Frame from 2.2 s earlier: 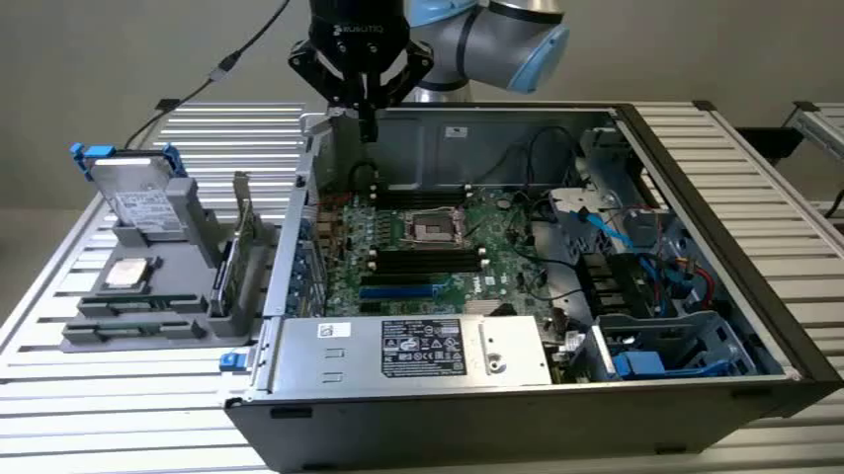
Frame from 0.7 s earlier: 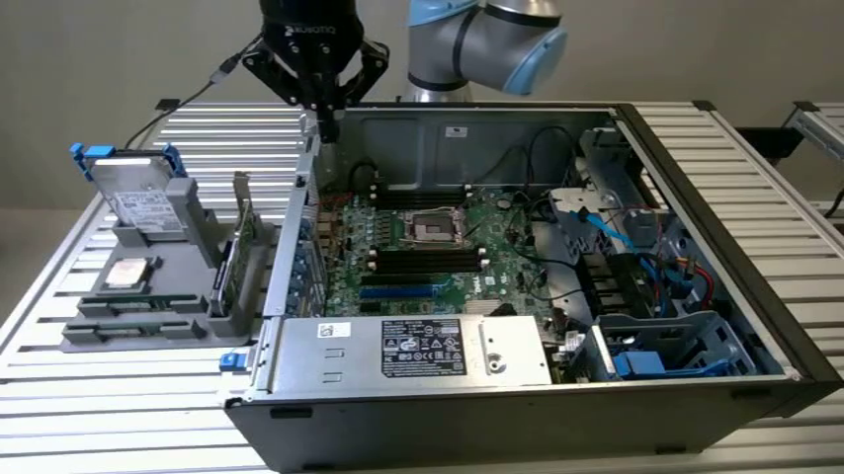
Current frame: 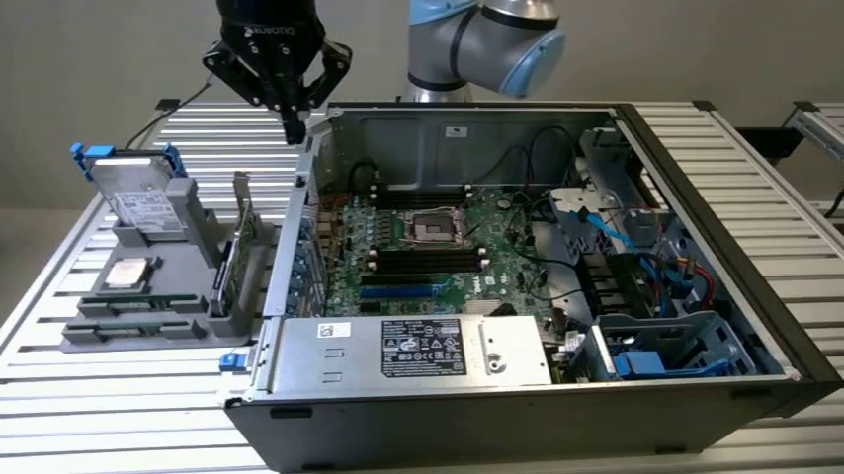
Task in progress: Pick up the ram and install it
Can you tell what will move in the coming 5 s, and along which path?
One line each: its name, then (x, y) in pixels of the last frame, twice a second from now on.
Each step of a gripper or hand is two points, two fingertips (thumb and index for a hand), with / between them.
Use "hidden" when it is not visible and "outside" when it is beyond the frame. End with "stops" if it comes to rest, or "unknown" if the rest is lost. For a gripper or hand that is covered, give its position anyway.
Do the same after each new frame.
gripper: (297, 136)/(297, 136) (274, 137)/(274, 137) (251, 140)/(250, 140) (228, 145)/(228, 145) (210, 154)/(209, 154) (186, 161)/(186, 161) (161, 167)/(161, 167) (137, 173)/(137, 173) (116, 180)/(116, 180) (98, 187)/(98, 187) (88, 193)/(88, 193)

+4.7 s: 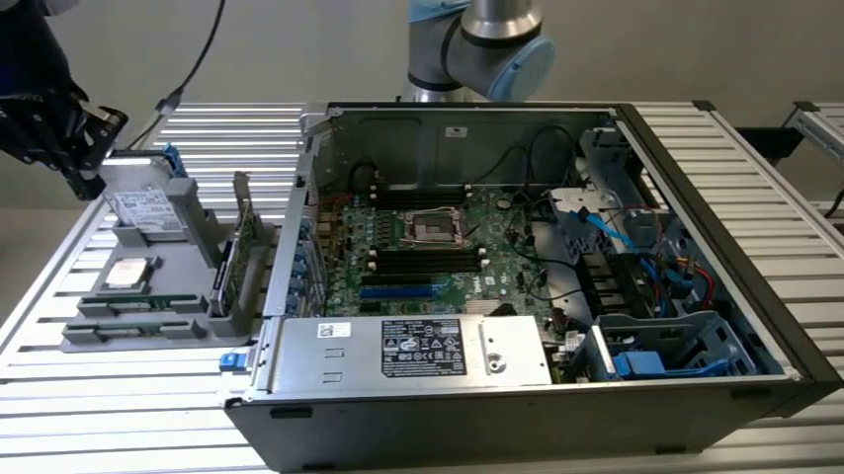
gripper: (92, 190)/(92, 190) (88, 193)/(88, 193) (88, 193)/(87, 193) (88, 193)/(87, 193) (88, 194)/(87, 194) (89, 198)/(89, 198) (90, 203)/(90, 203) (92, 208)/(92, 208) (94, 213)/(94, 213) (96, 217)/(96, 217) (98, 222)/(98, 222)

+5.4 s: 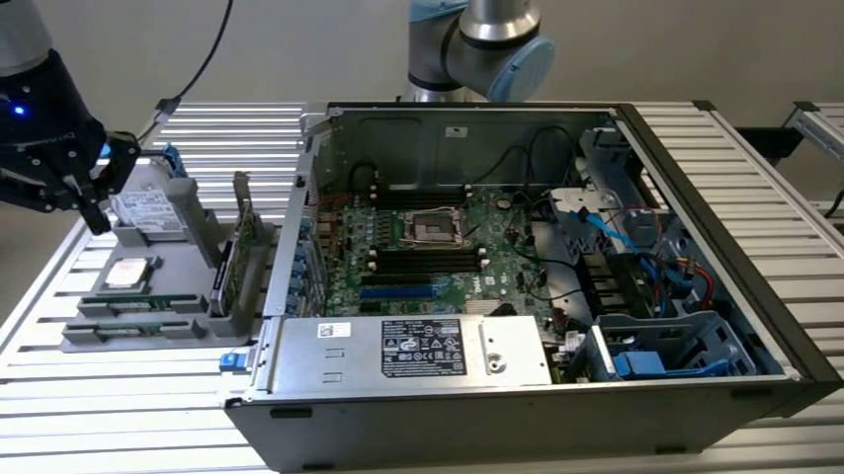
gripper: (100, 226)/(100, 226) (102, 231)/(102, 231) (104, 235)/(104, 235) (106, 240)/(106, 240) (109, 244)/(108, 244) (110, 246)/(109, 246) stops

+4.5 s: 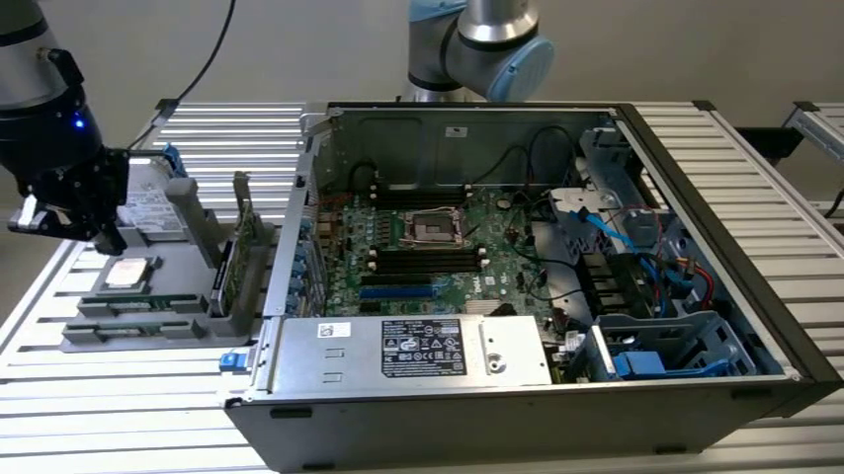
gripper: (112, 249)/(112, 249) (112, 249)/(112, 249) (113, 250)/(112, 250) (115, 246)/(107, 257) (113, 256)/(104, 271) (114, 267)/(105, 282) (114, 275)/(105, 291) (113, 283)/(105, 298) (112, 289)/(105, 304) (114, 294)/(108, 309) (118, 298)/(113, 314)

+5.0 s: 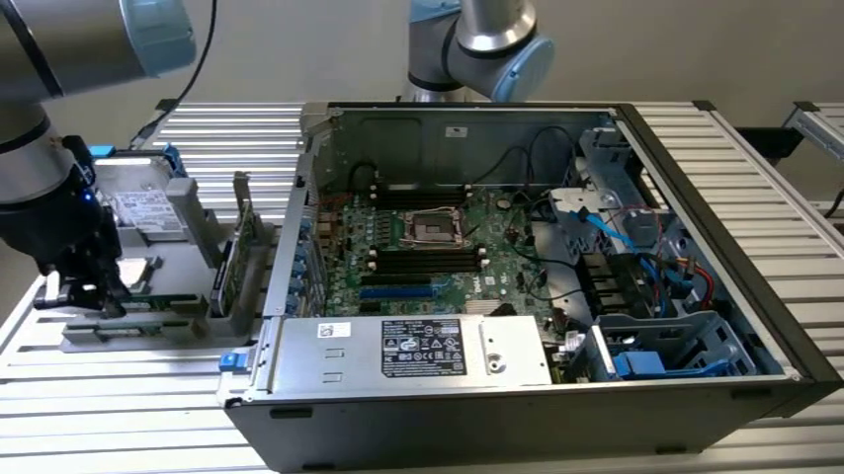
gripper: (118, 298)/(113, 314) (133, 303)/(129, 318) (136, 310)/(132, 325) (139, 315)/(134, 331) (143, 318)/(139, 334) (145, 320)/(141, 335) (146, 320)/(141, 335) (146, 320)/(142, 335) (145, 324)/(143, 332) stops

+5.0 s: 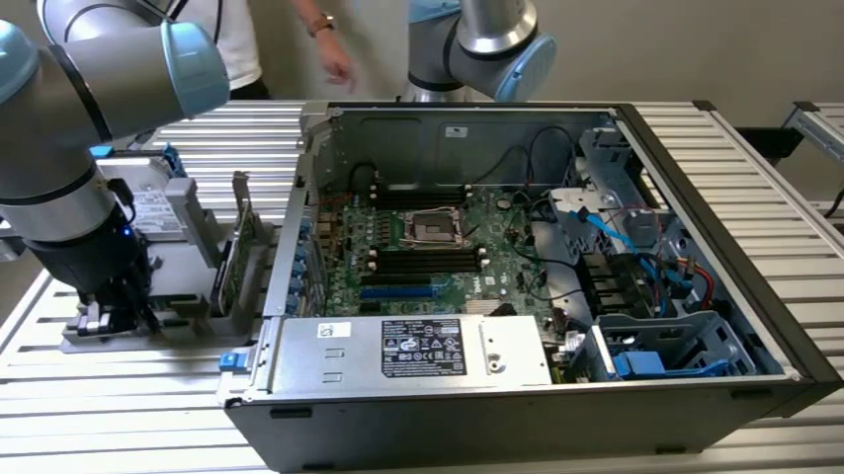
hand of passerby on the right: (344, 78)/(351, 93) outside outside (713, 95)/(720, 100) outside outside outside outside outside outside outside
gripper: (145, 327)/(144, 329) (145, 327)/(144, 329) (145, 327)/(144, 329) (145, 327)/(144, 329) (145, 327)/(144, 329) (144, 325)/(143, 328) (143, 324)/(142, 326) (141, 322)/(140, 325) (140, 319)/(139, 322) (138, 316)/(137, 319) (137, 312)/(136, 315)

